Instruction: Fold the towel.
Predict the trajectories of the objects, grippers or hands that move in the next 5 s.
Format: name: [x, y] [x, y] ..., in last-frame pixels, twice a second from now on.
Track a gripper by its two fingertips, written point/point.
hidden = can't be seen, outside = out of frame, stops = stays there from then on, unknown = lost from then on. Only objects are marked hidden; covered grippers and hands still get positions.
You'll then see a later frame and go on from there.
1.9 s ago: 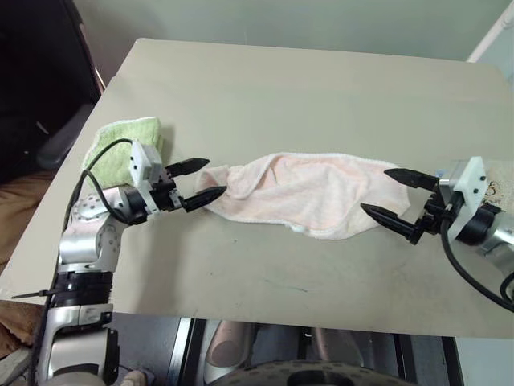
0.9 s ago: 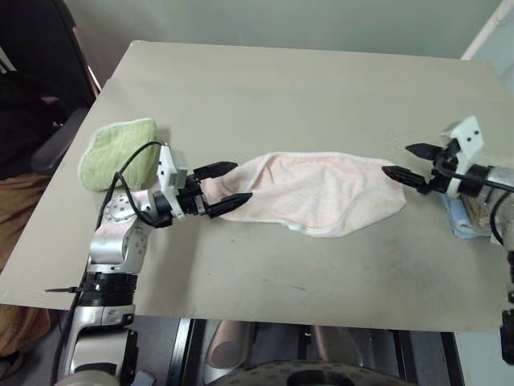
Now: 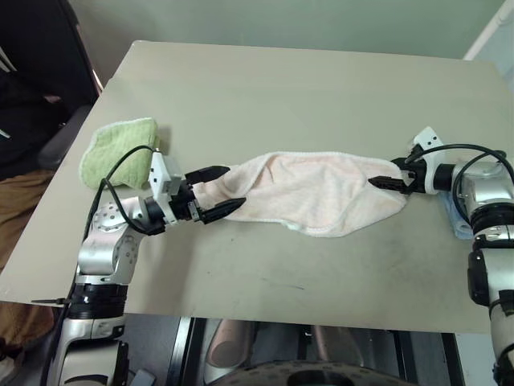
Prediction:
pink towel: [306, 191] [306, 191] [315, 183] [319, 181] [319, 182] [319, 181] [319, 182] stops
left gripper: [230, 169]/[247, 199] [234, 166]/[251, 197] [228, 160]/[248, 188] [229, 168]/[249, 195] [233, 172]/[250, 197] [232, 170]/[242, 181] [228, 176]/[237, 184] [227, 174]/[239, 191] [220, 170]/[234, 189] [219, 172]/[230, 192] [221, 173]/[231, 194]
right gripper: [388, 162]/[368, 180] [381, 162]/[374, 166] [387, 128]/[379, 134] [387, 118]/[379, 124] [385, 121]/[377, 126] [385, 124]/[377, 129] [387, 126]/[379, 131] [388, 129]/[380, 133] stops

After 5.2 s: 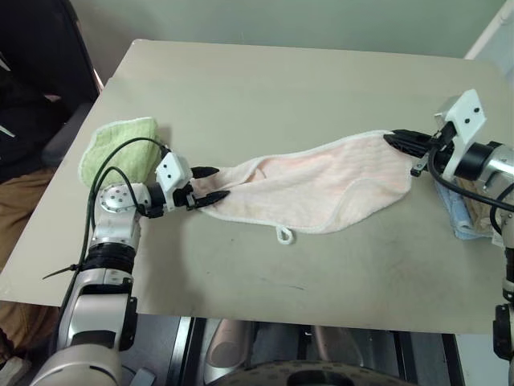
pink towel: [317, 186] [316, 185] [316, 184] [317, 185] [317, 186] [316, 185] [316, 186] [317, 187] [318, 186] [319, 176] [333, 155]
left gripper: [219, 170]/[230, 191] [212, 166]/[223, 189] [222, 161]/[233, 185] [225, 172]/[234, 192] [224, 178]/[231, 188] [224, 171]/[230, 177] [227, 174]/[235, 190] [231, 177]/[239, 198] [233, 177]/[237, 186] [226, 156]/[230, 162] [217, 142]/[221, 147]
right gripper: [390, 131]/[383, 136] [390, 130]/[383, 135] [391, 130]/[384, 135] [392, 130]/[385, 135] [394, 133]/[386, 138] [394, 134]/[386, 139] [394, 136]/[387, 141] [395, 138]/[388, 143] [397, 138]/[390, 143] [401, 130]/[394, 135] [425, 85]/[415, 91]

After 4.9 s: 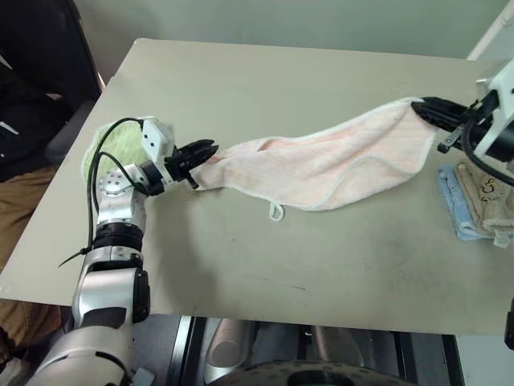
pink towel: [327, 162] [356, 127] [358, 145] [356, 146] [353, 146] [350, 151] [351, 145] [353, 130] stops
left gripper: [214, 141]/[218, 146] [226, 146]/[230, 152] [249, 186]/[251, 193] [247, 196]/[249, 205] [218, 111]/[239, 143] [230, 129]/[242, 164] [229, 134]/[239, 169] [234, 144]/[238, 178] [244, 140]/[248, 175] [244, 130]/[255, 165] [245, 139]/[248, 144]
right gripper: [420, 98]/[410, 104] [443, 33]/[431, 43] [419, 53]/[408, 64] [416, 53]/[405, 64] [410, 56]/[399, 67] [408, 65]/[398, 74] [410, 53]/[400, 63] [412, 27]/[401, 38] [410, 21]/[399, 32] stops

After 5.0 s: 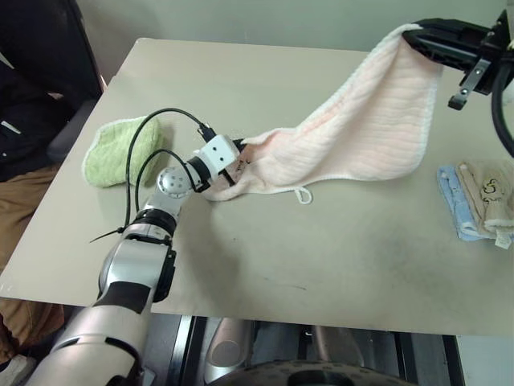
pink towel: [349, 129] [341, 133] [339, 133] [325, 104] [310, 62] [302, 81] [296, 155] [294, 190] [293, 193] [297, 191] [298, 187]
left gripper: [245, 139]/[248, 144] [227, 116]/[235, 120] [222, 116]/[228, 120] [197, 72]/[202, 75] [169, 12]/[173, 16] [161, 54]/[165, 55] [170, 143]/[176, 148] [173, 181]/[179, 188] [176, 179]/[181, 184] [187, 158]/[193, 163] [195, 155]/[201, 160]
right gripper: [413, 23]/[402, 34] [412, 32]/[401, 43] [418, 35]/[407, 44] [431, 27]/[422, 33] [445, 4]/[438, 9] [444, 62]/[439, 63] [421, 165]/[415, 169] [412, 209]/[407, 214] [414, 199]/[409, 205] [406, 179]/[401, 183] [403, 168]/[398, 172]

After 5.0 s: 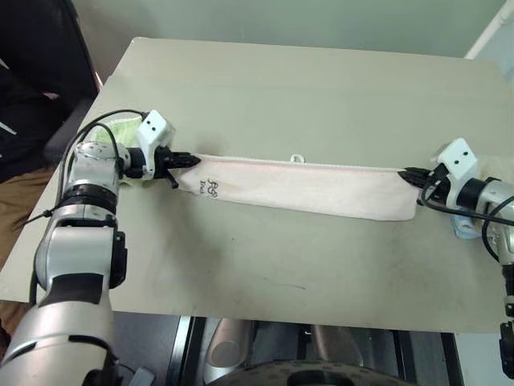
pink towel: [298, 187] [296, 187] [293, 180] [293, 182] [294, 183] [293, 183] [290, 183] [288, 183] [306, 189] [328, 195] [349, 200]
left gripper: [195, 155]/[201, 160] [190, 140]/[207, 157] [188, 107]/[211, 126] [200, 122]/[218, 146] [213, 142]/[226, 167] [234, 166]/[243, 193] [248, 174]/[256, 201] [259, 180]/[267, 208] [262, 175]/[270, 202] [264, 171]/[273, 197] [267, 167]/[275, 193]
right gripper: [403, 168]/[398, 172] [405, 164]/[387, 183] [409, 157]/[387, 175] [402, 186]/[386, 195] [400, 212]/[391, 207] [396, 232]/[391, 214] [390, 223]/[386, 201] [385, 216]/[383, 195] [403, 213]/[400, 201] [422, 209]/[419, 200] [442, 205]/[438, 199]

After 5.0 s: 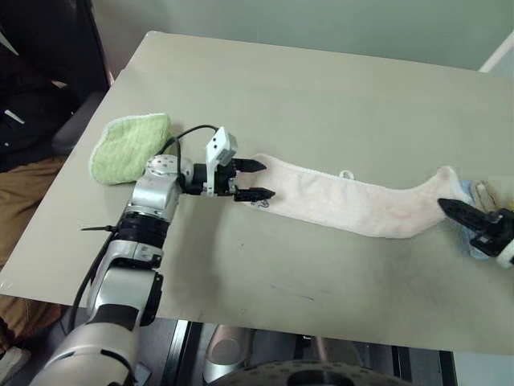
pink towel: [349, 200] [325, 197] [310, 194] [308, 191] [307, 194] [305, 192] [304, 192] stops
left gripper: [267, 167]/[275, 193] [267, 167]/[275, 194] [267, 166]/[275, 193] [267, 166]/[275, 193] [267, 149]/[279, 177] [326, 152]/[328, 158] [342, 188]/[343, 191] [336, 214]/[337, 217] [326, 194]/[331, 213] [258, 164]/[255, 172] [233, 172]/[220, 184]
right gripper: [442, 205]/[438, 199] [376, 201]/[372, 197] [334, 216]/[330, 213] [328, 207]/[324, 203] [346, 187]/[323, 194] [362, 166]/[357, 169] [359, 173]/[355, 174] [354, 182]/[349, 183] [363, 175]/[340, 178] [352, 155]/[327, 166] [335, 156]/[312, 167]

